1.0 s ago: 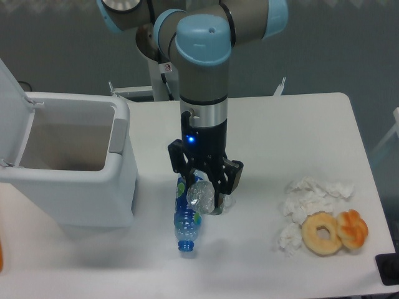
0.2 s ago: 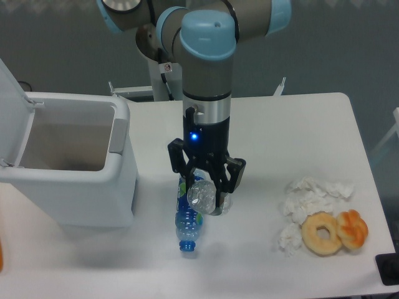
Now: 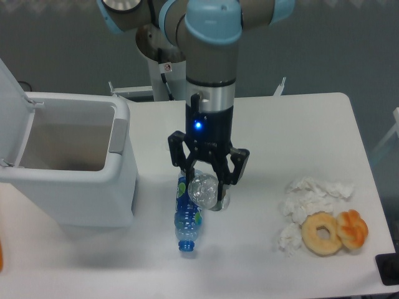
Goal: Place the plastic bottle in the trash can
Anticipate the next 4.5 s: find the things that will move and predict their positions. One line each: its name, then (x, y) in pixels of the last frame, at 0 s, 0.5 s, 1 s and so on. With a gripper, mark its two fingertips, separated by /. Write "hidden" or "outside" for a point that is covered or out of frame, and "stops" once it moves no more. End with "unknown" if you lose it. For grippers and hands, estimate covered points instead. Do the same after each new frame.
clear plastic bottle with green label: (207, 192) (192, 168) (165, 139) (130, 93) (81, 91) (65, 99) (62, 108) (59, 114) hidden hidden
gripper: (222, 197)/(193, 187) (217, 171)/(182, 164) (187, 142)/(149, 134) (149, 84)/(108, 73) (96, 89)/(58, 74) (80, 101)/(46, 85) (76, 115)/(44, 98) (73, 123)/(42, 106) (80, 125)/(38, 101) (108, 132)/(63, 109)

